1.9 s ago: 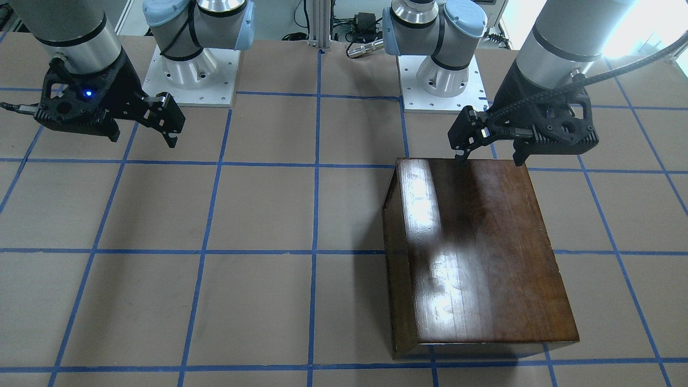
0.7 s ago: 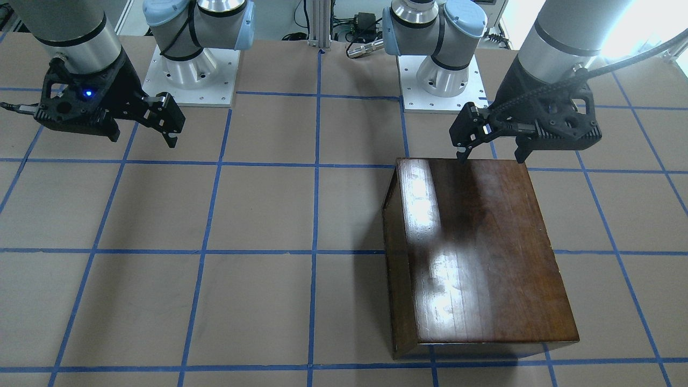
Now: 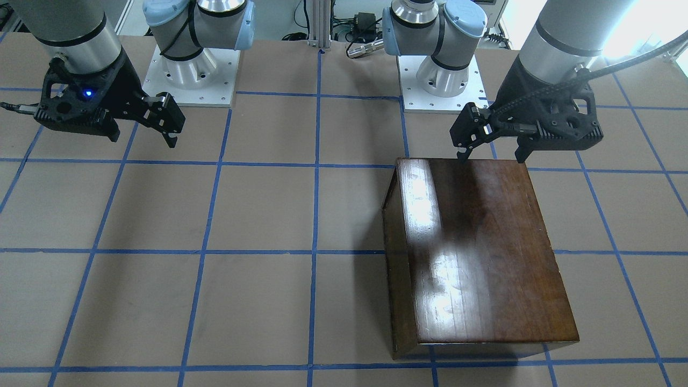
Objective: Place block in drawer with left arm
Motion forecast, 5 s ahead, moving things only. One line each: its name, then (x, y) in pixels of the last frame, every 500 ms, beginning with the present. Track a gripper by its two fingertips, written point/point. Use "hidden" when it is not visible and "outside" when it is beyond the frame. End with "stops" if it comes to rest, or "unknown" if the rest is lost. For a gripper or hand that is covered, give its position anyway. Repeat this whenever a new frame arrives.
robot's left gripper: (514, 160)/(461, 161) (514, 160)/(461, 161) (514, 160)/(461, 161) (514, 160)/(461, 161) (514, 160)/(461, 161) (516, 160)/(463, 161) (539, 177)/(487, 175) (592, 214)/(544, 211) (629, 238)/(586, 233) (633, 247)/(599, 240) (607, 256)/(581, 245)

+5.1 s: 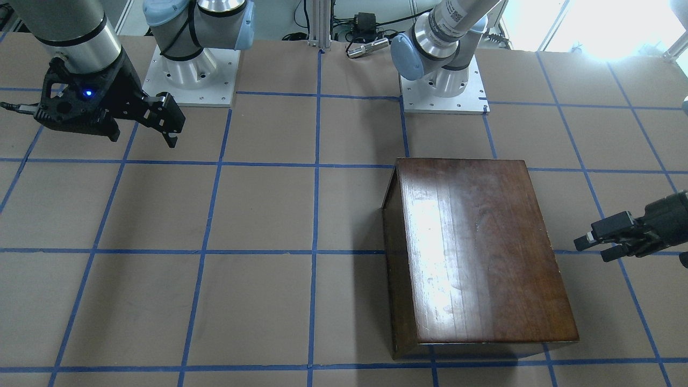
wooden drawer: hidden hidden hidden hidden hidden hidden (501, 254) (506, 254) (513, 254) (519, 254) (525, 255)
robot's left gripper: (601, 257)/(575, 247) (578, 262)/(558, 252) (565, 264)/(546, 254) (560, 265)/(540, 255) (553, 266)/(537, 258) (554, 264)/(539, 258) (564, 259)/(547, 253) (571, 256)/(554, 250) (577, 251)/(558, 246) (585, 250)/(566, 245) (594, 246)/(573, 241)

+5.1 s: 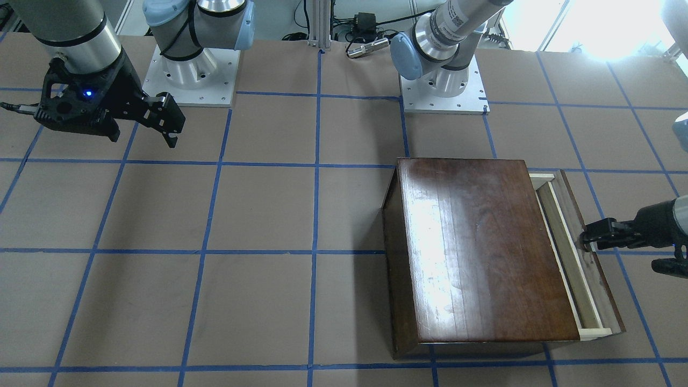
wooden drawer: (527, 255) (533, 255) (539, 256) (544, 256) (547, 256) stops
robot's left gripper: (596, 245)/(575, 241) (610, 243)/(587, 239) (614, 243)/(591, 238) (617, 241)/(594, 237) (621, 239)/(599, 236) (624, 238)/(600, 235) (634, 235)/(602, 231) (649, 229)/(614, 224) outside/(659, 244) outside outside

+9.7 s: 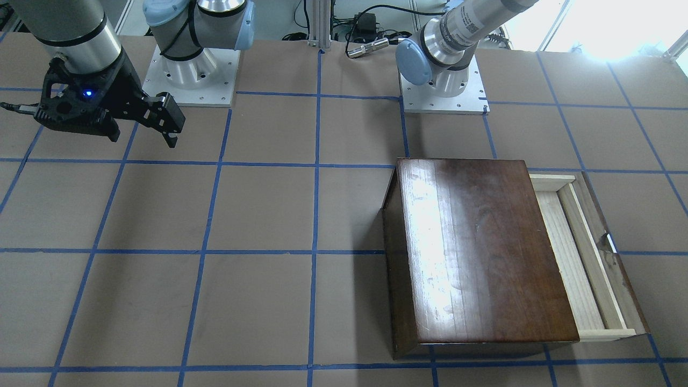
yellow block: hidden hidden (631, 234) (609, 238) (580, 243) (568, 246) stops
robot's left gripper: outside outside (663, 239)/(634, 239) (617, 238)/(590, 239) (586, 247)/(561, 247) (584, 248)/(554, 249) (610, 237)/(566, 238) (624, 188)/(576, 189) (629, 136)/(577, 136) (620, 124)/(567, 123) (564, 130)/(512, 133)

